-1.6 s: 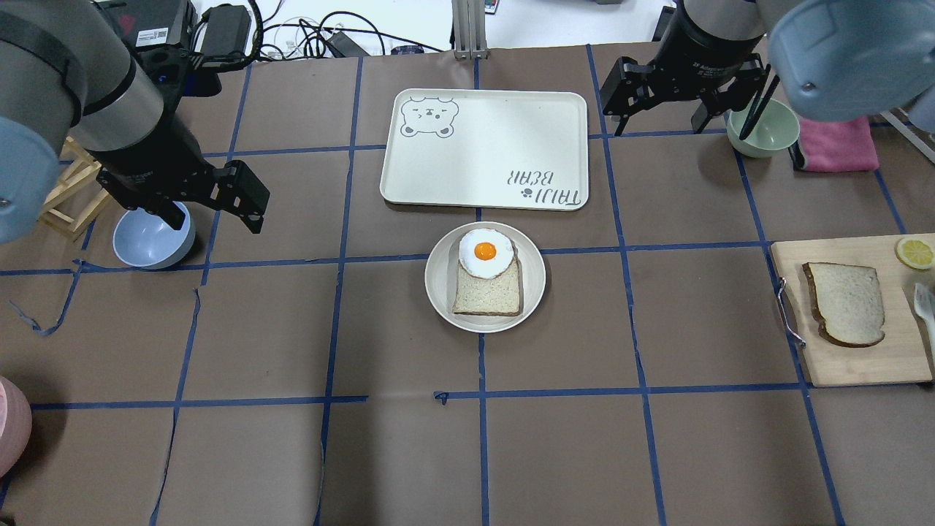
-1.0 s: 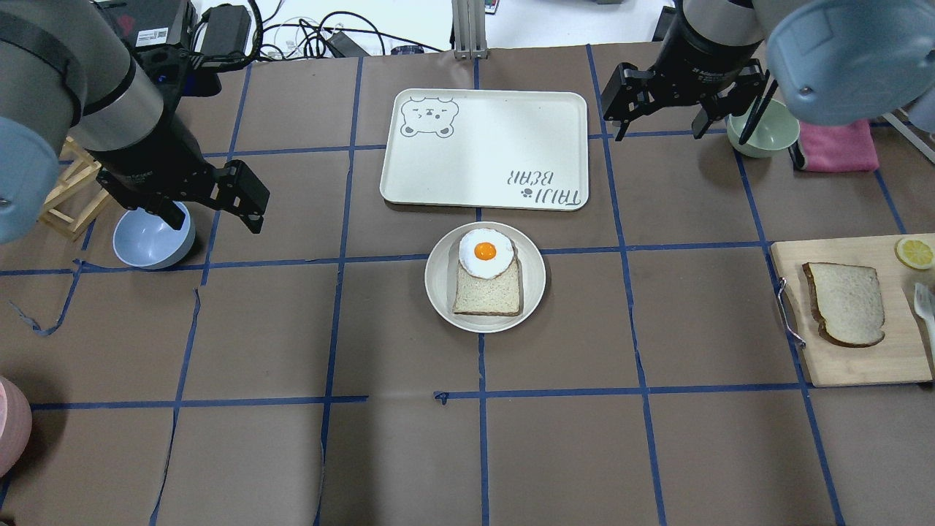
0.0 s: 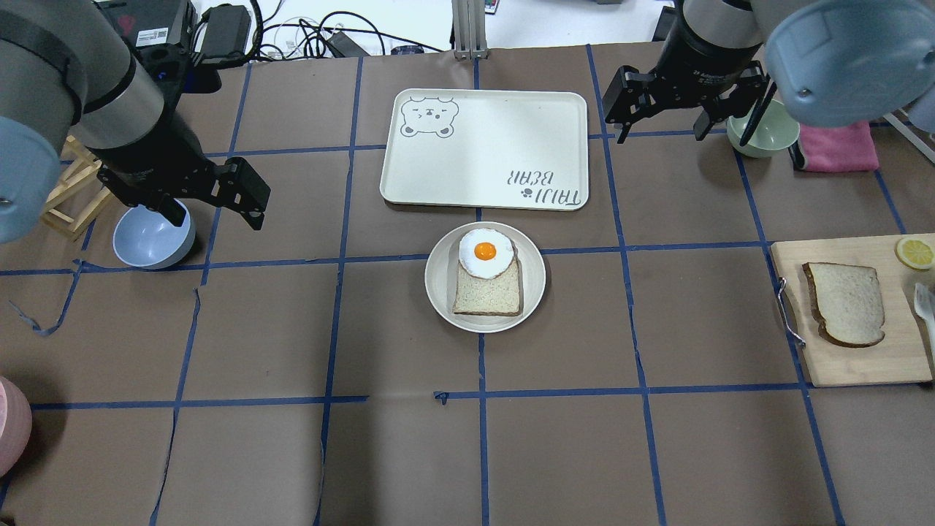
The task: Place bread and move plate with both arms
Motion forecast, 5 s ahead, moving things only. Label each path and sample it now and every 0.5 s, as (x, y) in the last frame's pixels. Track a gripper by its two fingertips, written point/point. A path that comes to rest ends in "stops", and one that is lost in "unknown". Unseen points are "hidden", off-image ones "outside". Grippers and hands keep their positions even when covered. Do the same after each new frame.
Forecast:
dark-crusted bread slice: (844, 304) (844, 304) (844, 304) (844, 304) (844, 304) (844, 304) (844, 304) (847, 304) (856, 302) (859, 293) (821, 253)
robot's left gripper: (185, 221)/(257, 224) (186, 214)/(258, 217) (187, 214)/(259, 216) (187, 214)/(259, 217) (188, 214)/(260, 217) (183, 219)/(255, 222) (175, 220)/(247, 222) (181, 215)/(253, 215) (199, 206)/(269, 205) stops
robot's right gripper: (621, 135)/(694, 134) (621, 138)/(694, 137) (642, 144)/(715, 139) (733, 196)/(807, 188) (768, 253)/(833, 255) (796, 284)/(844, 286) (805, 299)/(835, 300) (810, 307)/(832, 307) (825, 309)/(827, 309) (839, 293)/(841, 293) (819, 233)/(822, 233)

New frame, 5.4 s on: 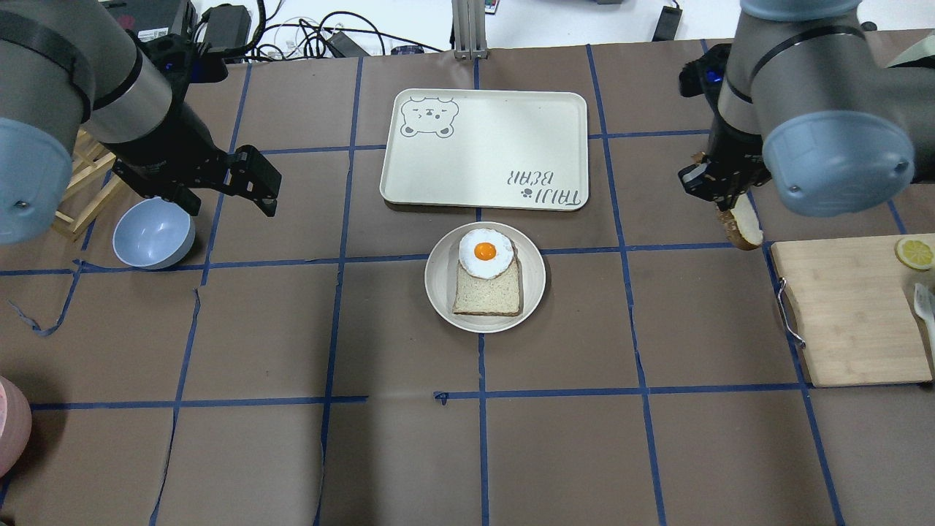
dark-crusted bread slice: (733, 209) hidden hidden hidden hidden hidden (491, 263) stops
robot's left gripper: (200, 210)/(270, 210) (201, 210)/(271, 211) (201, 212)/(271, 213) (201, 212)/(271, 213) (201, 211)/(271, 211) (201, 211)/(271, 212) (197, 210)/(267, 209) (186, 218)/(257, 217) (232, 223)/(296, 218) (324, 225)/(380, 217) (374, 241)/(426, 236)
robot's right gripper: (724, 203)/(726, 203) (592, 199)/(594, 198) (509, 232)/(510, 232) (481, 253)/(483, 253) (478, 259)/(481, 259) (453, 258)/(481, 259) (484, 186)/(546, 182) (588, 122)/(656, 112) (618, 110)/(690, 102) (621, 112)/(698, 105) (626, 112)/(702, 104)

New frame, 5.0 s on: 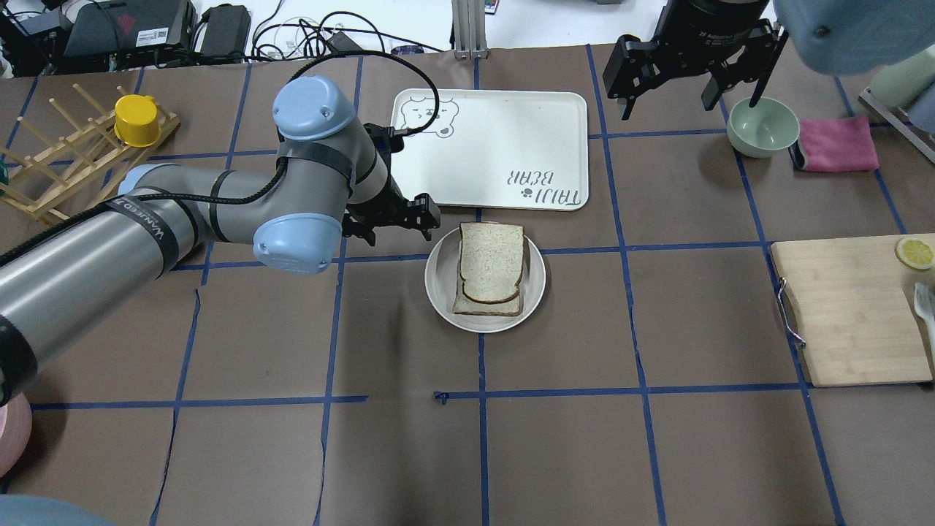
dark-crusted bread slice: (491, 263) (491, 263) (491, 263) (491, 258) (492, 247) (486, 215) (484, 175) (490, 140) (495, 133) stops
round white plate: (485, 276) (485, 276) (485, 276) (486, 273) (488, 264) (479, 234) (475, 196) (477, 160) (483, 152) stops
pale bread slice: (488, 283) (488, 283) (488, 283) (489, 279) (492, 269) (485, 240) (482, 203) (483, 167) (487, 158) stops
fried egg: hidden hidden hidden hidden hidden (474, 209) (470, 171) (477, 138) hidden hidden hidden
robot's left gripper: (374, 241)/(426, 236) (391, 259)/(438, 256) (406, 269)/(439, 267) (416, 268)/(443, 267) (429, 258)/(432, 258) (418, 232)/(421, 232) (414, 197)/(416, 196) (421, 155)/(423, 155) (432, 140)/(434, 140) (433, 140)/(439, 139) (397, 127)/(437, 120)

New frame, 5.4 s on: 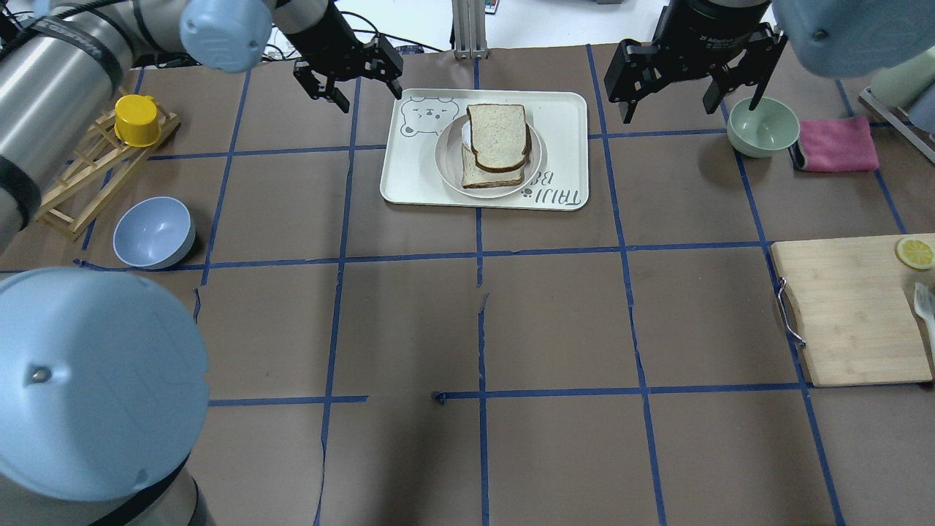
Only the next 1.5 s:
robot's left gripper: (345, 107)/(394, 94) (249, 104)/(310, 91) (218, 165)/(287, 154) (189, 206)/(264, 197)

